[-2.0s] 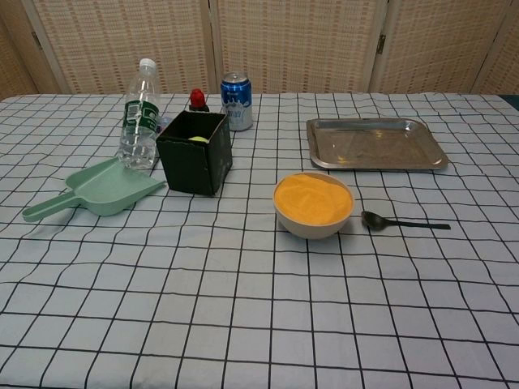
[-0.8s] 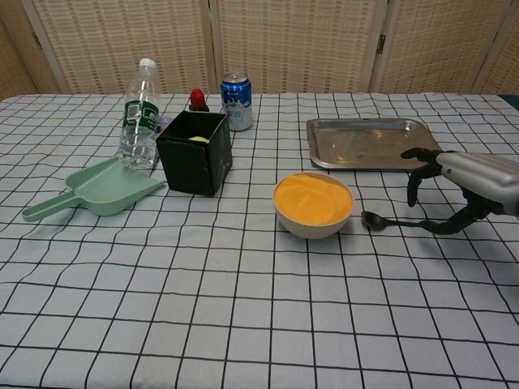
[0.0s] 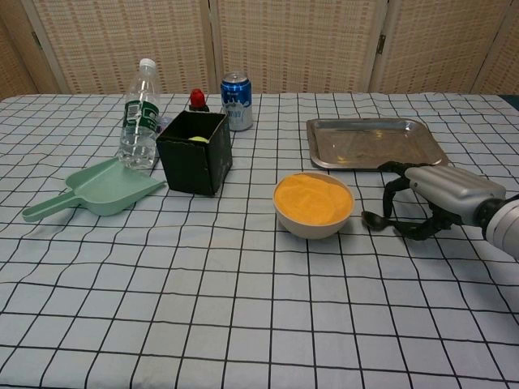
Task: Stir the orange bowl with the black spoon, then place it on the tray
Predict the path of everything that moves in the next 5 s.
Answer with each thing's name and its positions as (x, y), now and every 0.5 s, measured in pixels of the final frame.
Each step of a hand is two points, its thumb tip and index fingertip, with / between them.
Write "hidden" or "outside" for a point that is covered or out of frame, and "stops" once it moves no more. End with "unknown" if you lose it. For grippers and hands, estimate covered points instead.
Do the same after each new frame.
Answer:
black spoon: (403, 222) (404, 224) (408, 215) (388, 168) (334, 168) (328, 184) stops
right robot hand: (394, 224)/(387, 216) (392, 227)/(388, 223) (392, 217)/(390, 212) (372, 171)/(370, 165) (323, 172)/(319, 165) (320, 187)/(309, 173) (354, 170)/(337, 145) (390, 174)/(377, 159) (373, 173)/(364, 162) (368, 173)/(360, 165) (369, 173)/(363, 169)

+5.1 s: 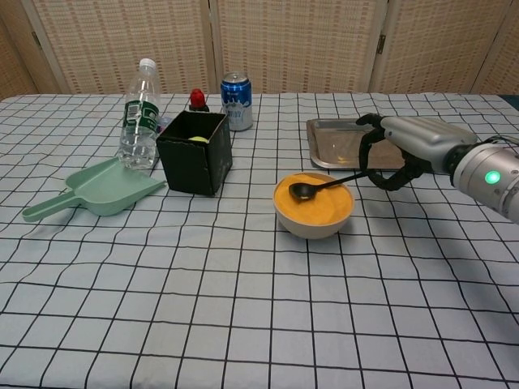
black spoon: (330, 186) (331, 188) (333, 189) (333, 183) (329, 170) (323, 183) (332, 188) (333, 174) (337, 187) (350, 184) (351, 197)
right robot hand: (369, 173)/(363, 170) (370, 175)/(365, 172) (369, 176)/(365, 174) (370, 172)/(367, 170) (368, 158)/(365, 155) (360, 170)/(357, 166) (372, 173)/(368, 170) (370, 160)/(367, 156) (376, 171)/(373, 167) (390, 166)/(386, 162) (388, 180)/(384, 176)

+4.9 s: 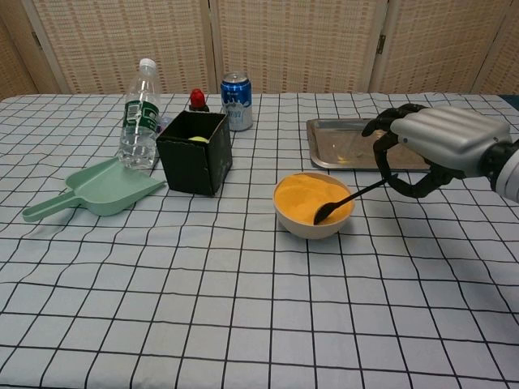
black spoon: (353, 198) (344, 194) (345, 181) (343, 192) (338, 200) (334, 191) (335, 177) (340, 173) (338, 182) (339, 162) (337, 165)
right robot hand: (391, 180)/(387, 176) (378, 180)/(374, 176) (383, 168)/(379, 164) (381, 180)/(378, 176) (374, 187)/(371, 183) (369, 176)/(365, 172) (374, 164)/(370, 160) (379, 163)/(375, 159) (378, 171)/(375, 167) (378, 150)/(375, 146) (376, 153)/(373, 149)

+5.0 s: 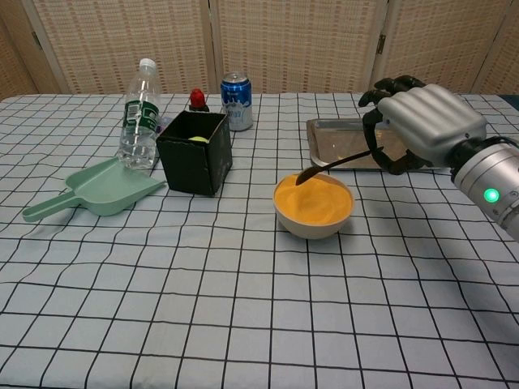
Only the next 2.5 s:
black spoon: (337, 165) (368, 139) (379, 142) (367, 156) stops
right robot hand: (376, 153)/(373, 149) (406, 134)/(403, 129) (413, 143)/(411, 139) (415, 129)/(405, 92) (407, 135)/(393, 78) outside

